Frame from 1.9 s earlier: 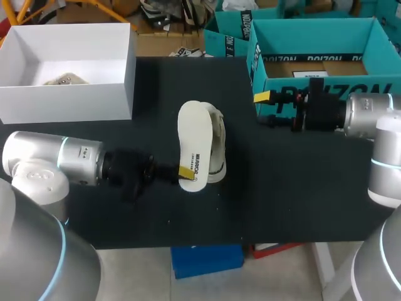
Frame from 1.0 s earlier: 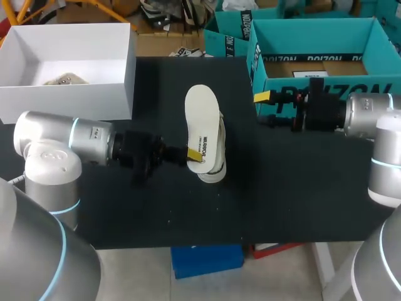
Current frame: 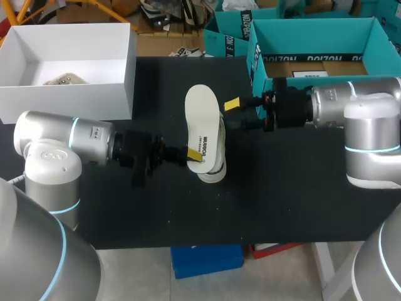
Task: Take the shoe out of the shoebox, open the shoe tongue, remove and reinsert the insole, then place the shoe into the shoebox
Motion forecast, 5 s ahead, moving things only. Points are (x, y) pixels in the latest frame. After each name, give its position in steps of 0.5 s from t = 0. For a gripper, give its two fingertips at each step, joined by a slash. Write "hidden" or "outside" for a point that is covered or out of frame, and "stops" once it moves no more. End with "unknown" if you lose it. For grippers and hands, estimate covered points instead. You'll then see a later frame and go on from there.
robot's left gripper: (201, 159)/(201, 160) (201, 159)/(201, 160) (201, 159)/(201, 160) (201, 159)/(201, 160) (201, 159)/(200, 160) (193, 149)/(183, 163) (194, 139)/(170, 156) (201, 137)/(168, 146) (207, 137)/(169, 138) (215, 142)/(178, 139) (220, 141)/(184, 138)
robot's right gripper: (223, 108)/(226, 125) (211, 112)/(214, 129) (207, 116)/(209, 132) (207, 123)/(208, 127) stops

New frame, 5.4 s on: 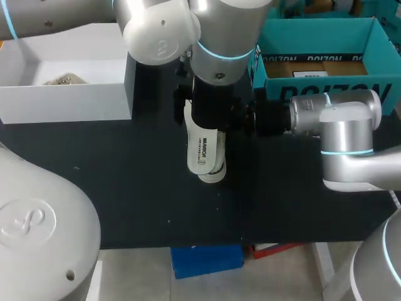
robot's left gripper: (219, 126)/(183, 123) (214, 103)/(180, 100) (213, 83)/(180, 82) (213, 76)/(180, 75) (212, 82)/(179, 81) (211, 102)/(176, 101) (210, 126)/(174, 125) (214, 139)/(177, 139) (206, 131)/(171, 135) (189, 126)/(161, 134) (185, 122)/(167, 137)

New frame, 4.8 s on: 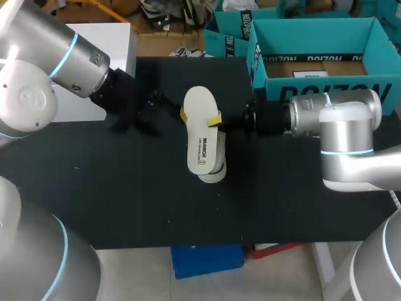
white insole: (201, 130) (201, 130) (201, 130) (201, 130) (201, 130) (201, 130) (201, 131) (200, 139) (198, 146) (195, 155) (193, 162)
robot's left gripper: (185, 122)/(163, 135) (184, 121)/(169, 140) (184, 122)/(170, 141) (182, 117)/(174, 141) (189, 115)/(185, 139) (197, 119)/(196, 130) (198, 126)/(198, 128) (201, 129)/(201, 130) (196, 143)/(195, 144) (193, 147)/(192, 149) (191, 153)/(190, 155)
robot's right gripper: (207, 124)/(207, 125) (207, 124)/(207, 125) (207, 124)/(207, 125) (207, 124)/(207, 125) (207, 124)/(207, 125) (207, 124)/(207, 125) (207, 124)/(207, 125) (208, 120)/(209, 126) (216, 124)/(221, 140) (229, 133)/(237, 151) (239, 132)/(249, 151)

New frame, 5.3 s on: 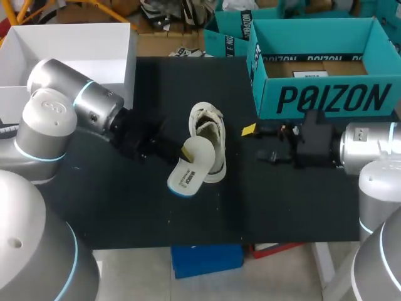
white insole: (192, 166) (194, 168) (199, 166) (201, 162) (205, 156) (205, 157) (205, 157) (206, 154) (207, 152) (208, 148) (208, 147)
robot's left gripper: (191, 161)/(191, 163) (194, 164)/(193, 165) (199, 162)/(197, 163) (201, 159)/(200, 160) (204, 151)/(203, 152) (211, 146)/(201, 154) (209, 152)/(194, 164) (200, 160)/(199, 161) (200, 158)/(199, 158) (203, 152)/(202, 153) (209, 148)/(203, 152)

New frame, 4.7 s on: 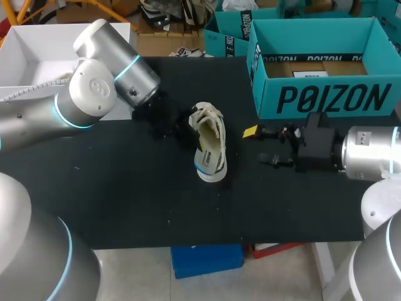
white insole: (208, 147) (209, 147) (209, 147) (209, 146) (210, 141) (210, 137) (211, 138) (211, 140) stops
robot's left gripper: (203, 150)/(202, 151) (211, 146)/(201, 154) (207, 158)/(199, 163) (204, 161)/(202, 162) (205, 152)/(204, 153) (210, 147)/(208, 148) (212, 148)/(210, 150) (215, 137)/(196, 150) (196, 150)/(194, 151) (202, 154)/(202, 154) (208, 162)/(208, 162)

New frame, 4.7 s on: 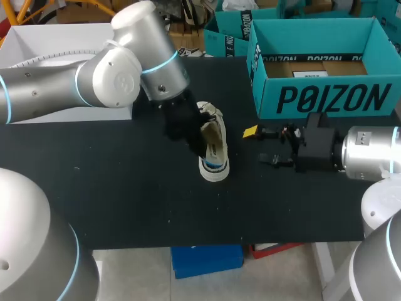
robot's left gripper: (206, 157)/(206, 157) (209, 163)/(209, 163) (213, 166)/(213, 166) (212, 158)/(212, 158) (206, 140)/(195, 143) (197, 133)/(185, 138) (195, 127)/(180, 136) (193, 118)/(193, 118) (204, 120)/(204, 120) (209, 125)/(209, 125) (202, 128)/(202, 128)

